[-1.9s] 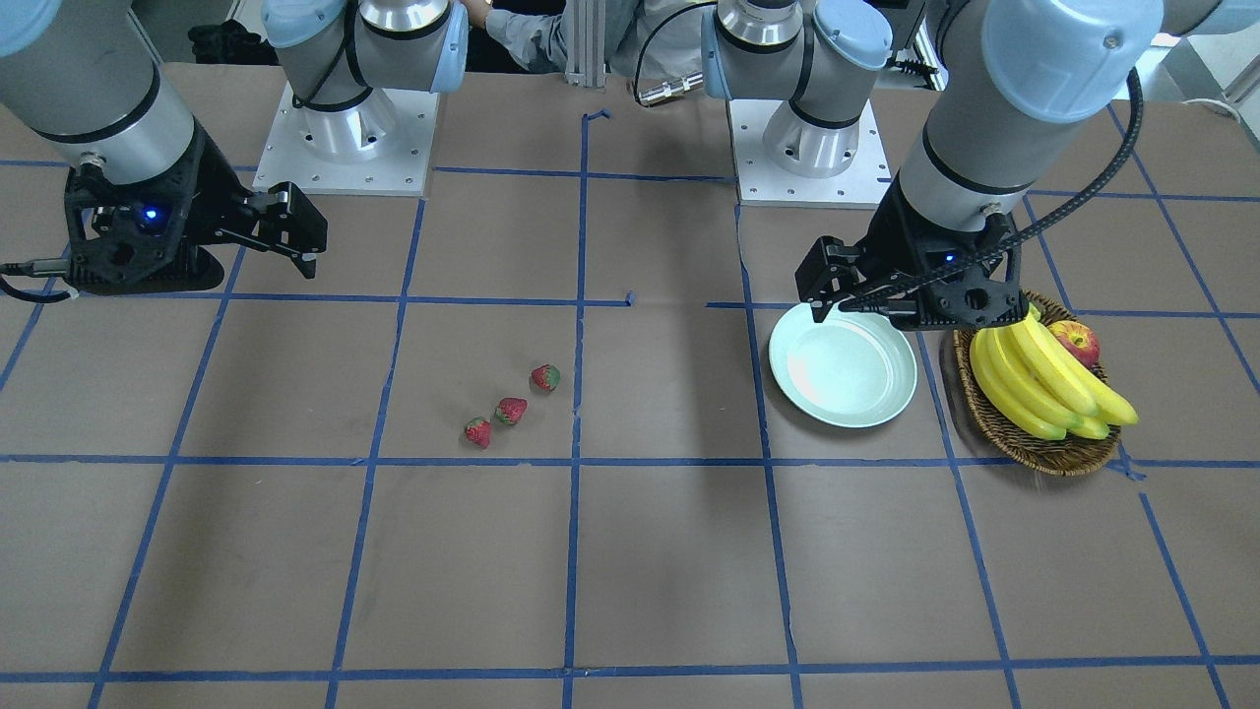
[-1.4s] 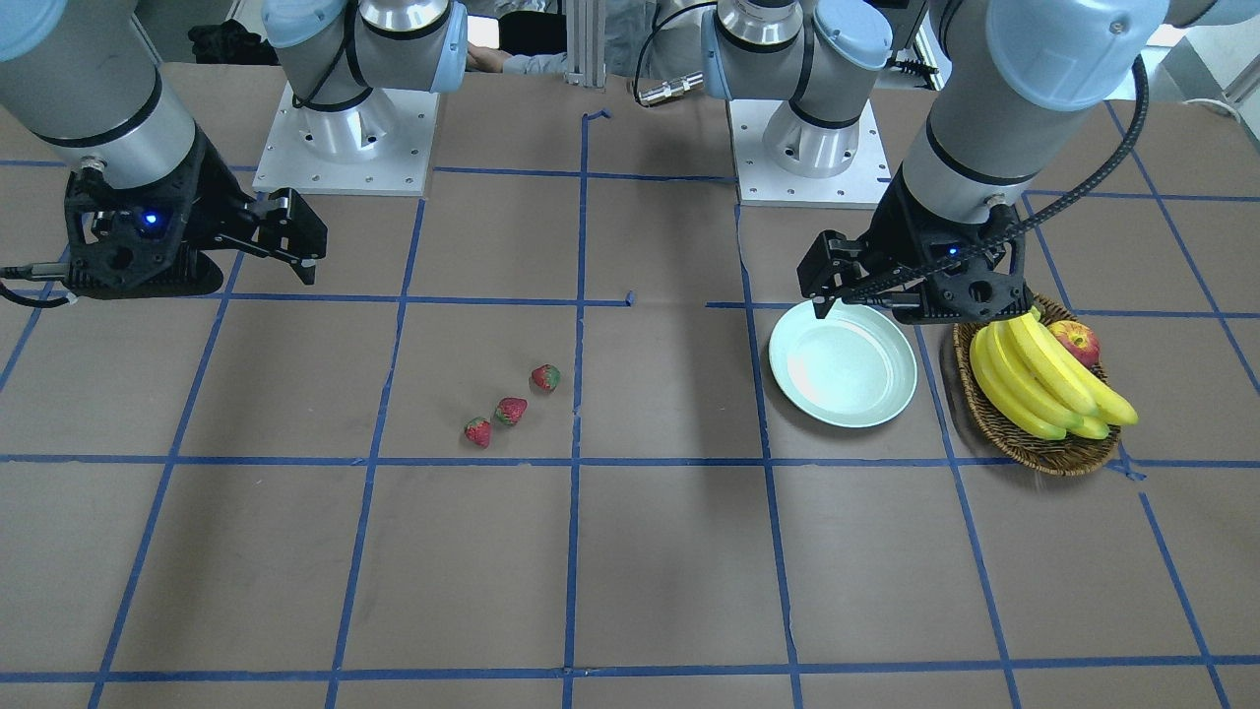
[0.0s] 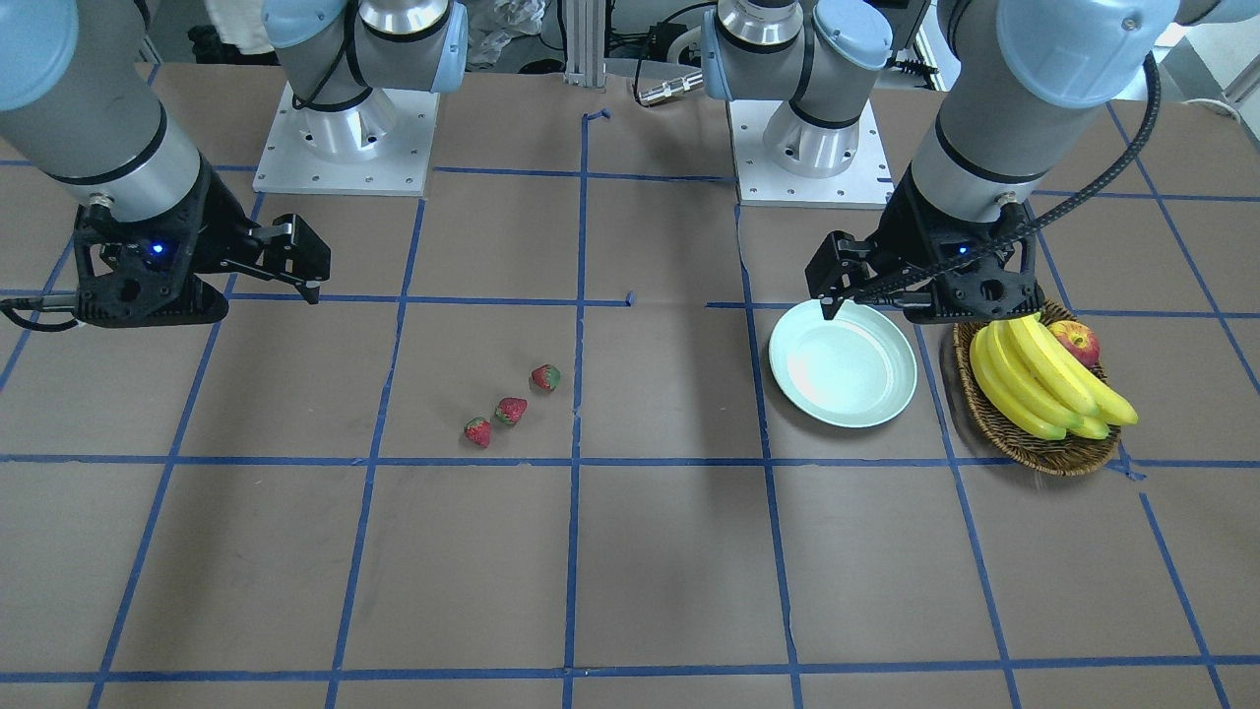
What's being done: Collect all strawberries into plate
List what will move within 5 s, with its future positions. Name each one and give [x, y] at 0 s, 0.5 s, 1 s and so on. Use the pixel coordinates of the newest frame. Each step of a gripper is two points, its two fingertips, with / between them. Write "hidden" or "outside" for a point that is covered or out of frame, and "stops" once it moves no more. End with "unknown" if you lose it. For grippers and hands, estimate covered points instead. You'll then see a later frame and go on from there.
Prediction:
robot's left gripper: [920, 306]/[829, 313] [917, 300]/[827, 307] [915, 297]/[825, 304] [907, 300]/[819, 307] [908, 304]/[819, 310] [914, 319]/[825, 326] [917, 332]/[827, 339] [912, 338]/[823, 345] [898, 348]/[810, 354] [875, 359]/[792, 363] [872, 366]/[790, 370]
robot's right gripper: [313, 297]/[213, 302] [358, 331]/[263, 343] [431, 384]/[348, 402] [464, 411]/[389, 430] [484, 411]/[410, 430] [484, 406]/[409, 424] [481, 405]/[406, 422] [482, 401]/[408, 418] [483, 399]/[410, 416] [488, 401]/[418, 422] [495, 411]/[430, 434]

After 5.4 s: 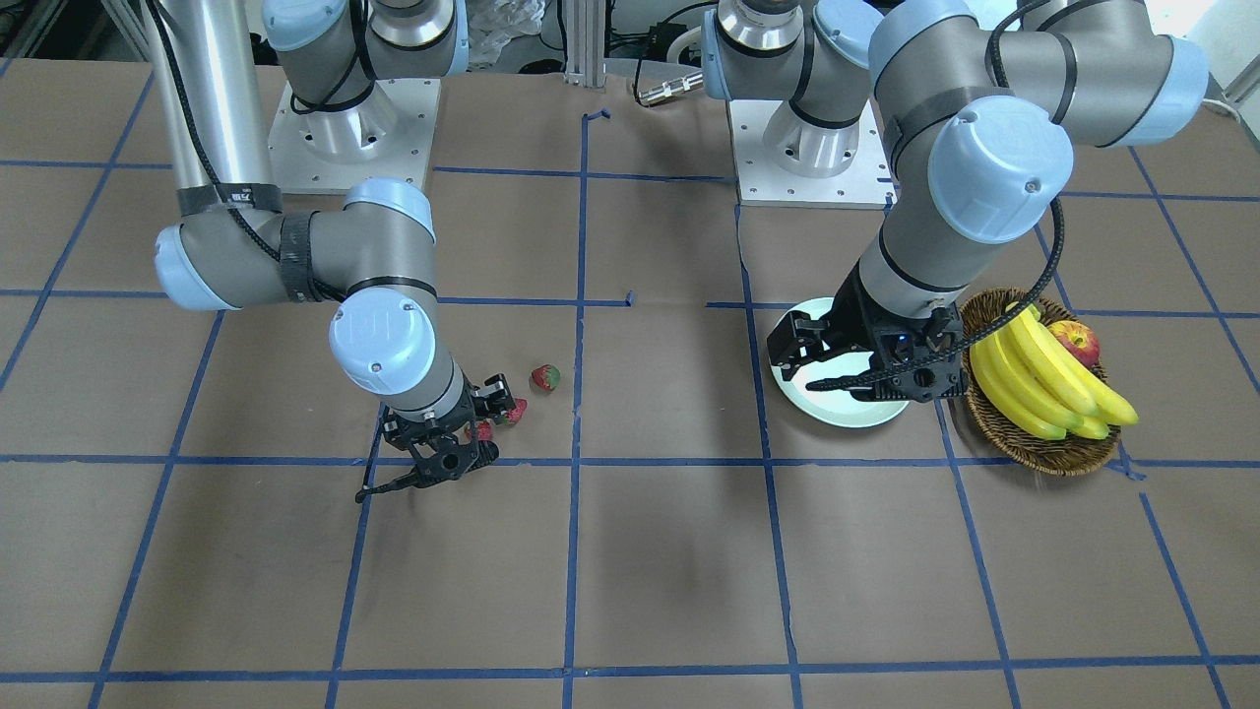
red strawberry: [478, 431] [471, 433] hidden hidden hidden hidden hidden hidden [634, 410] stops
robot's left gripper: [869, 368]/[788, 373] [870, 375]/[789, 380] [870, 376]/[789, 381] [870, 376]/[790, 380] [880, 376]/[800, 381] [905, 381]/[826, 391] [905, 385]/[827, 395] [904, 386]/[827, 396] [902, 386]/[824, 396] [880, 384]/[801, 391] [868, 385]/[791, 392]
robot's right gripper: [494, 419]/[435, 441] [493, 421]/[441, 440] [479, 431]/[456, 439] [475, 424]/[449, 433] [550, 396]/[525, 406] [604, 400]/[582, 411] [622, 402]/[601, 413] [640, 387]/[593, 411] [581, 372]/[516, 403] [525, 380]/[462, 416] [530, 394]/[463, 417]

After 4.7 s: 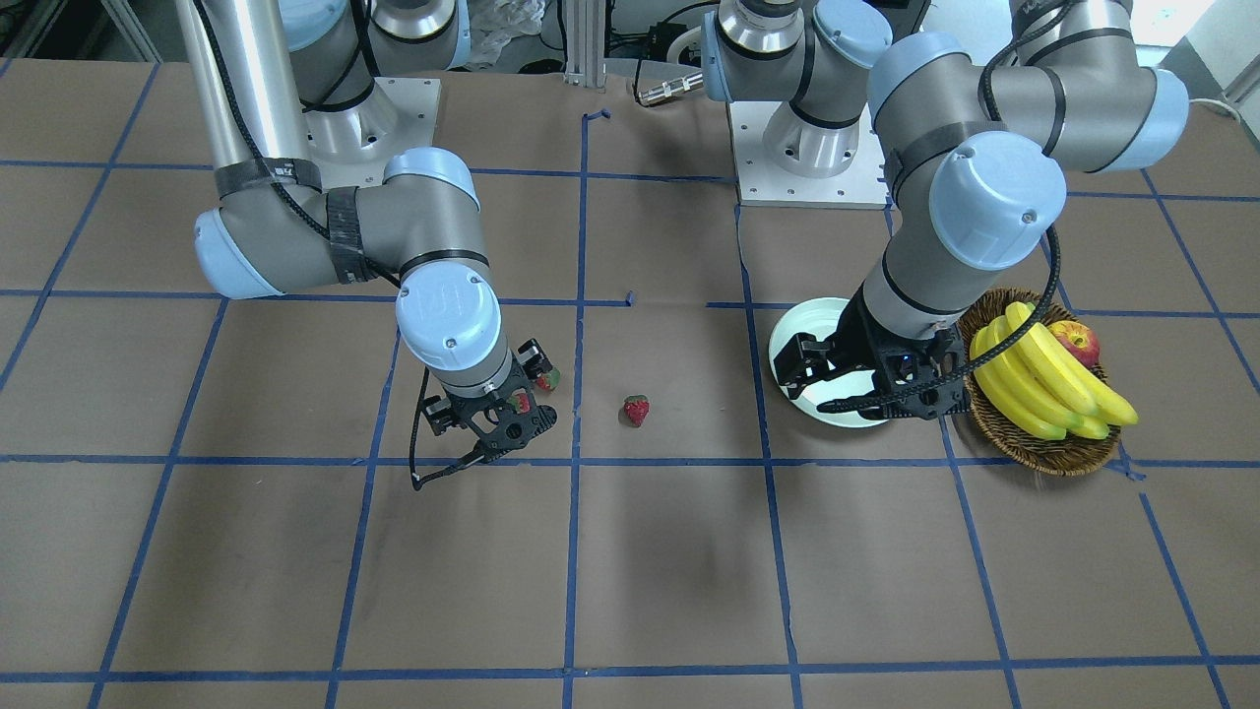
robot's left gripper: [872, 384]/[794, 391] [866, 385]/[789, 392] [857, 381]/[781, 387] [856, 381]/[780, 386] [856, 380]/[780, 385] [856, 380]/[780, 385] [857, 378]/[780, 384] [872, 377]/[795, 384] [923, 385]/[849, 393] stops
robot's right gripper: [525, 386]/[463, 420] [533, 398]/[463, 409] [544, 408]/[475, 408] [547, 410]/[483, 409] [545, 409]/[499, 408] [536, 409]/[510, 409] [529, 420]/[502, 420] [559, 427]/[530, 428] [629, 404]/[600, 406] [679, 380]/[652, 384] [692, 384]/[667, 388]

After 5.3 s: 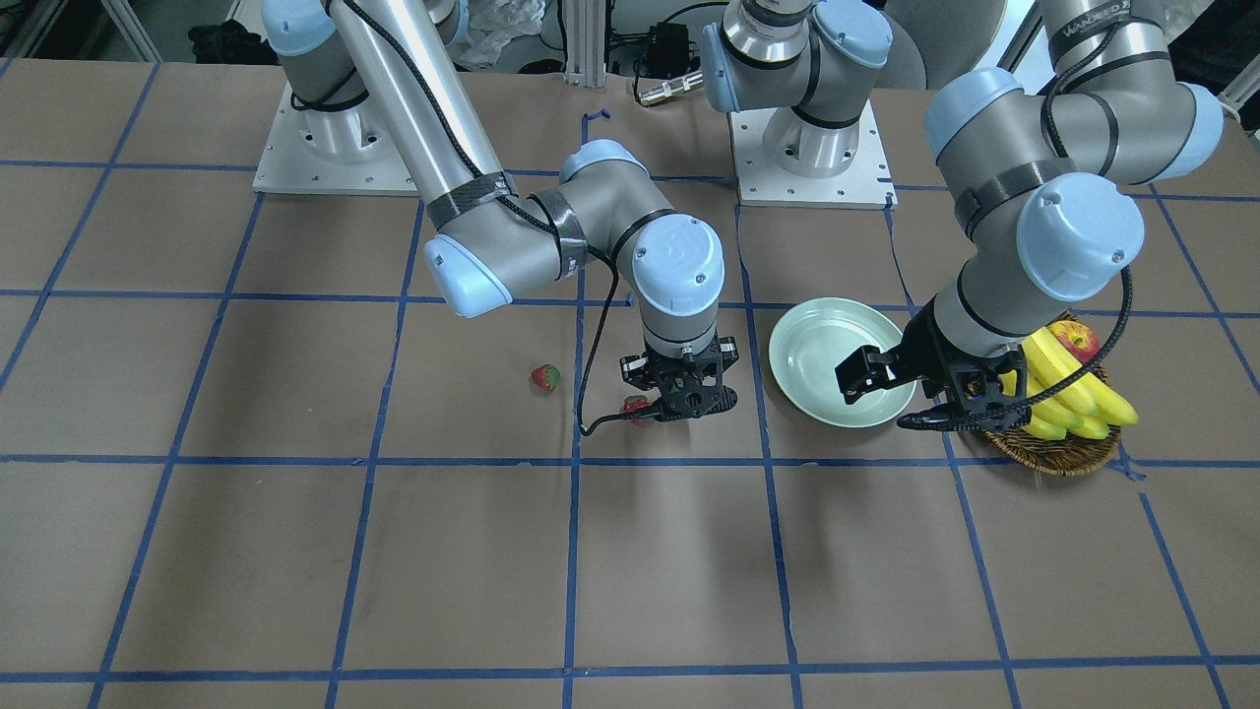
robot's left gripper: [921, 389]/[849, 396] [920, 391]/[848, 398] [918, 390]/[845, 396] [885, 385]/[809, 387] [860, 382]/[783, 384] [856, 383]/[780, 386] stops
robot's right gripper: [691, 386]/[666, 390] [704, 378]/[654, 388] [687, 343]/[617, 357] [587, 351]/[519, 371] [572, 358]/[509, 380] [573, 364]/[511, 388] [565, 367]/[521, 384] [556, 377]/[533, 385] [580, 394]/[555, 402] [625, 375]/[601, 383] [618, 360]/[595, 368]

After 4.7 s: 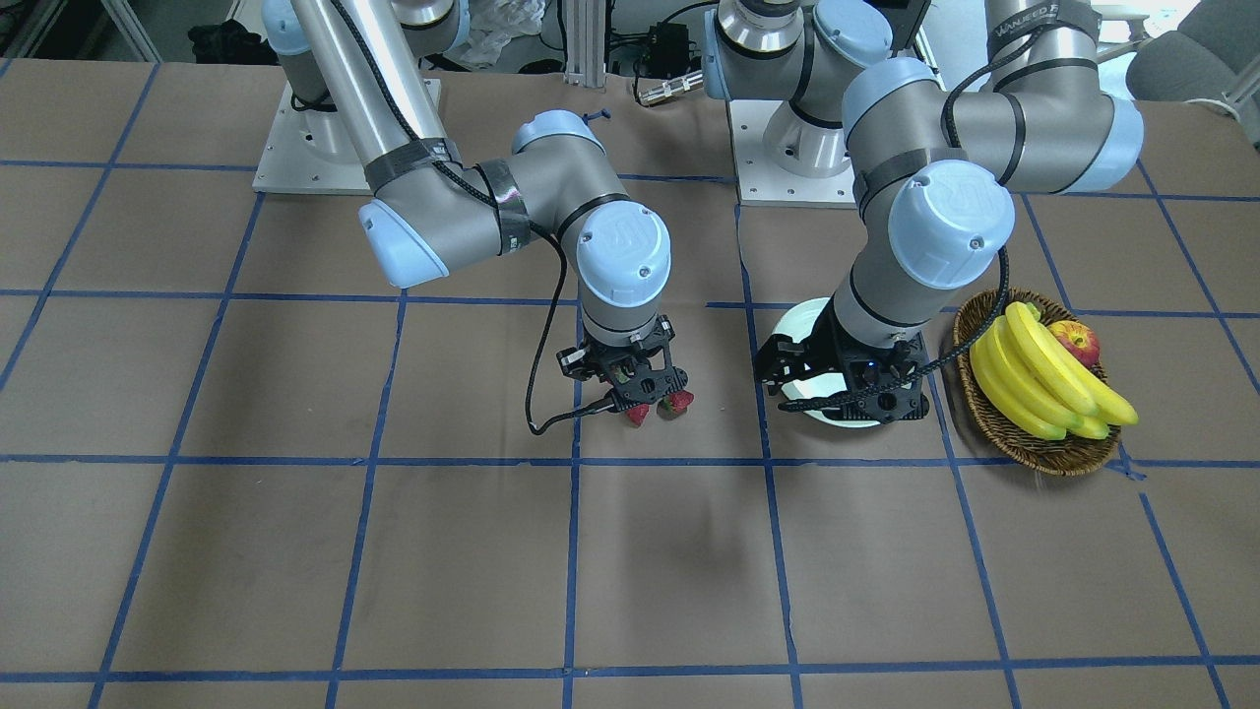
robot's left gripper: [849, 386]/[774, 388] [848, 387]/[773, 389] [848, 389]/[773, 390] [850, 389]/[775, 391] [815, 386]/[739, 387] [776, 389]/[702, 389] [750, 403]/[679, 397] [740, 416]/[674, 396] [715, 422]/[653, 396] [704, 416]/[651, 392] [698, 410]/[652, 389]
robot's right gripper: [625, 369]/[601, 377] [617, 358]/[595, 367] [633, 352]/[587, 371] [620, 345]/[553, 367] [479, 316]/[396, 330] [400, 279]/[305, 290] [385, 261]/[285, 272] [380, 266]/[282, 276] [383, 270]/[287, 280] stops

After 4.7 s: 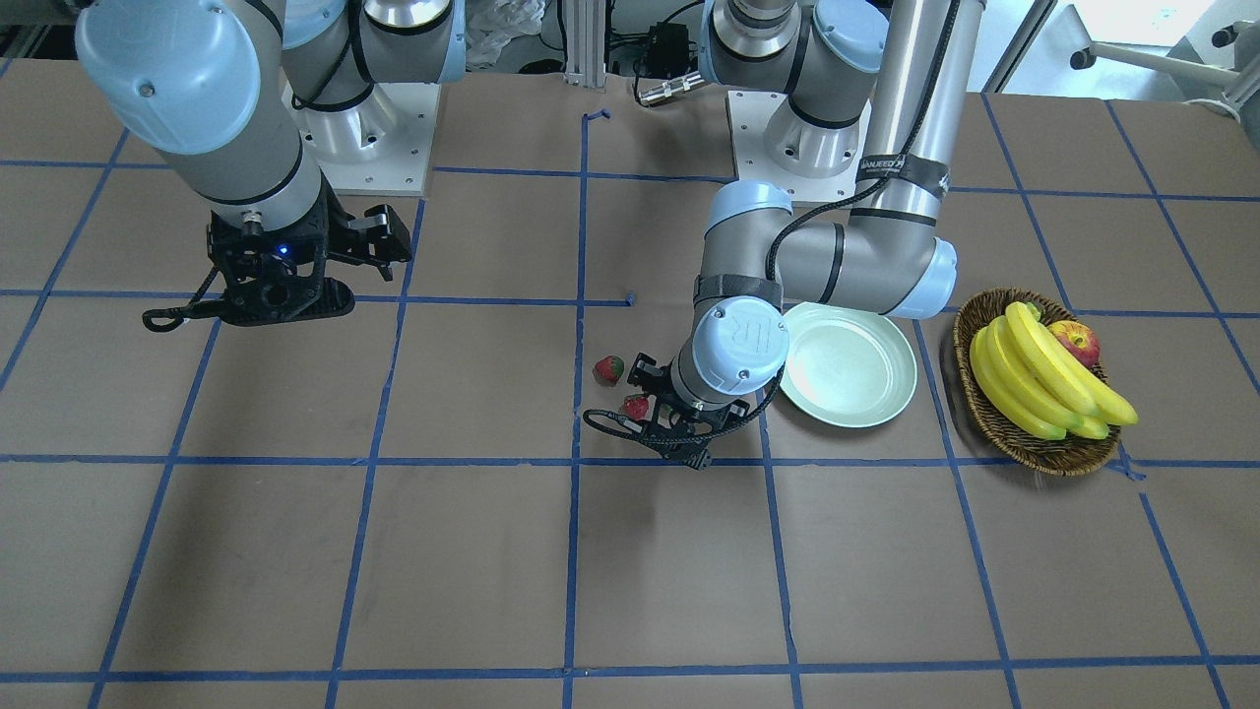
robot's left gripper: [701, 414]/[650, 390] [697, 408]/[654, 388] [693, 406]/[667, 393] [704, 403]/[680, 392] [807, 389]/[779, 378] [905, 366]/[878, 355] [917, 367]/[874, 350] [890, 377]/[827, 356] [789, 401]/[724, 394] [706, 419]/[649, 427] [661, 418]/[608, 436]

